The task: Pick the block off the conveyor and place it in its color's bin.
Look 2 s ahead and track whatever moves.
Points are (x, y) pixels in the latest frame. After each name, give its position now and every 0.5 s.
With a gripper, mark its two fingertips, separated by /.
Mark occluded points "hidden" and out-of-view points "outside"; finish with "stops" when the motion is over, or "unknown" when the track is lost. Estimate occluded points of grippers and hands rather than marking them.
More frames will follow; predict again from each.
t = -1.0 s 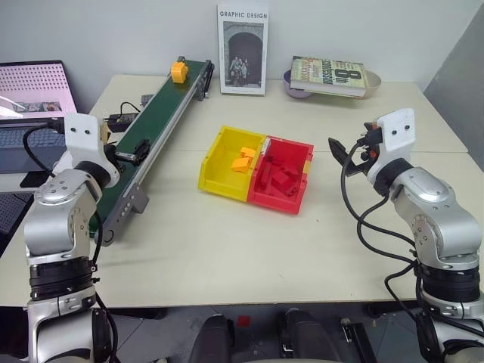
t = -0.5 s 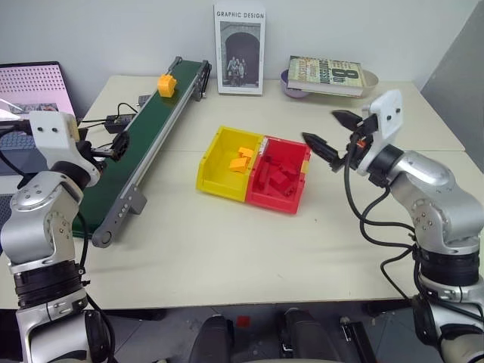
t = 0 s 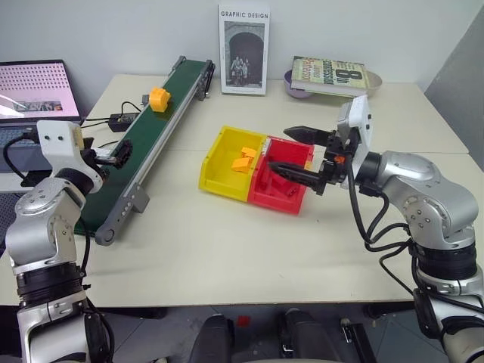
yellow-orange block: (159, 100) (146, 116) (131, 137) (113, 159) (116, 143)
left gripper: (128, 141)/(92, 139) (134, 148)/(99, 145) (139, 154)/(104, 150) (132, 157)/(101, 154) (134, 138)/(104, 136)
right gripper: (268, 164)/(283, 132) (262, 171)/(277, 134) (261, 173)/(275, 134) (262, 172)/(277, 134) (275, 176)/(292, 141)

